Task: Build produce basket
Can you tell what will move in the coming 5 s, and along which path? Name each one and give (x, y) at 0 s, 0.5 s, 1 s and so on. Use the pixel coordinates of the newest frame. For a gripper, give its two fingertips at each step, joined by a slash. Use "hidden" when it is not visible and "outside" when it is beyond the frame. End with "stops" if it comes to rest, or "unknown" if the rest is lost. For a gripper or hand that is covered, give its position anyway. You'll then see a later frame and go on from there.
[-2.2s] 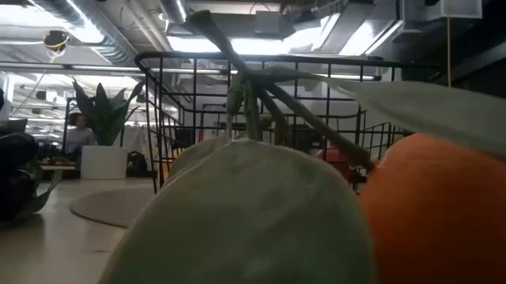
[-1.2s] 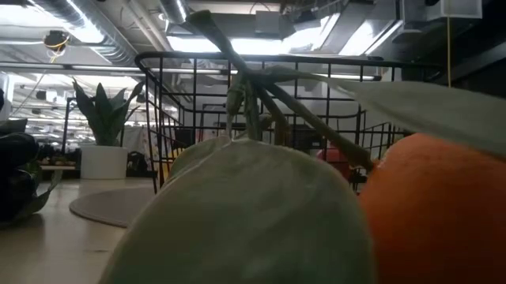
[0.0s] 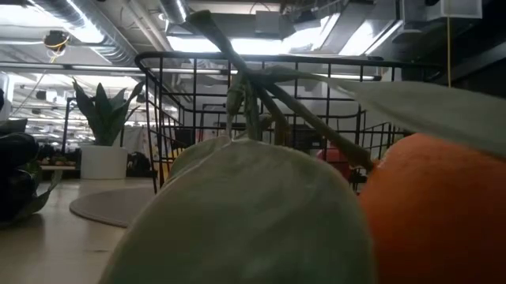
robot's right gripper: outside outside outside outside (373, 20)/(373, 20) (368, 33)/(368, 33) (371, 39)/(371, 39) (371, 40)/(371, 40) (371, 40)/(371, 40) (361, 27)/(363, 30) (360, 31)/(362, 37)

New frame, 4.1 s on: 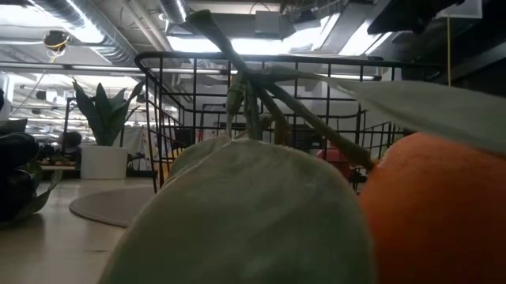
robot's left gripper: outside outside outside (92, 51)/(83, 40) (14, 118)/(4, 110) (12, 146)/(1, 141) (3, 167)/outside outside (58, 116)/(58, 116) (68, 68)/(68, 68) (71, 85)/(64, 76)
robot's right gripper: (369, 35)/(369, 35) (360, 28)/(362, 33) stops

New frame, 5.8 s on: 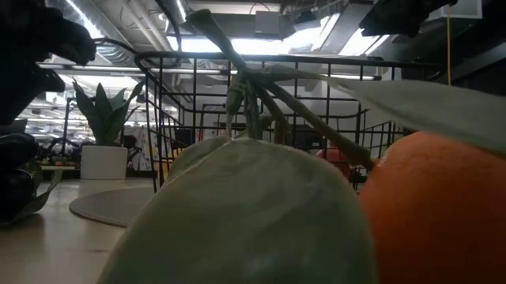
orange carrot with green leaves: hidden hidden hidden hidden hidden (28, 144) (69, 118) (83, 159) (89, 176) stops
robot's left gripper: (1, 125)/outside outside outside outside outside (14, 114)/(14, 114) (86, 47)/(86, 47) (100, 37)/(99, 37) (97, 104)/(89, 108) (98, 92)/(93, 94) (123, 122)/(122, 123)

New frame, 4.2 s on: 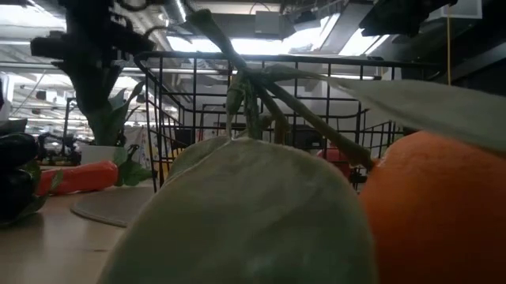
robot's left gripper: (100, 109)/(92, 114) (114, 91)/(114, 89) (131, 132)/(128, 133) (132, 150)/(125, 153) (139, 151)/(127, 156) (130, 171)/(118, 177) (141, 164)/(130, 171) (145, 152)/(133, 162) (145, 113)/(149, 108) (126, 145)/(134, 143) (129, 165)/(137, 161)

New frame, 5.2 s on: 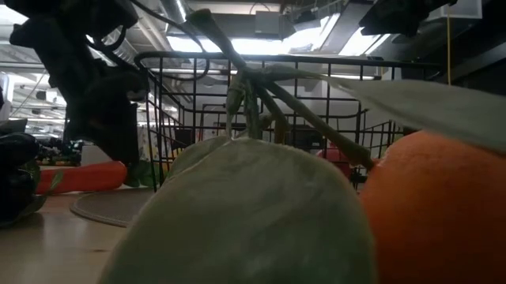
orange carrot with green leaves: (95, 177) (94, 176) (91, 162) (117, 95) (193, 22) (253, 71) (290, 146) (297, 169) (293, 172) stops
robot's left gripper: (130, 166)/(137, 162) (132, 184)/(139, 182) (134, 184)/(134, 184) (146, 103)/(146, 103) outside outside outside (206, 58)/(211, 57) (212, 86)/(219, 83) (263, 111)/(268, 106) (251, 127)/(256, 124)

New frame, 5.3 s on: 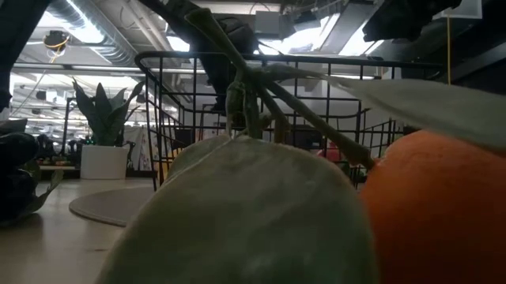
yellow pear: hidden hidden hidden hidden hidden (251, 136) (254, 92) (258, 59) (262, 40) (257, 26) (243, 24)
robot's left gripper: (249, 133)/(254, 132) (250, 134)/(255, 132) (254, 138)/(260, 138) (254, 139)/(257, 138) (248, 142)/(248, 142) (255, 113)/(255, 113) (259, 61)/(259, 61) (265, 27)/(265, 27) (270, 3)/(270, 3) outside outside

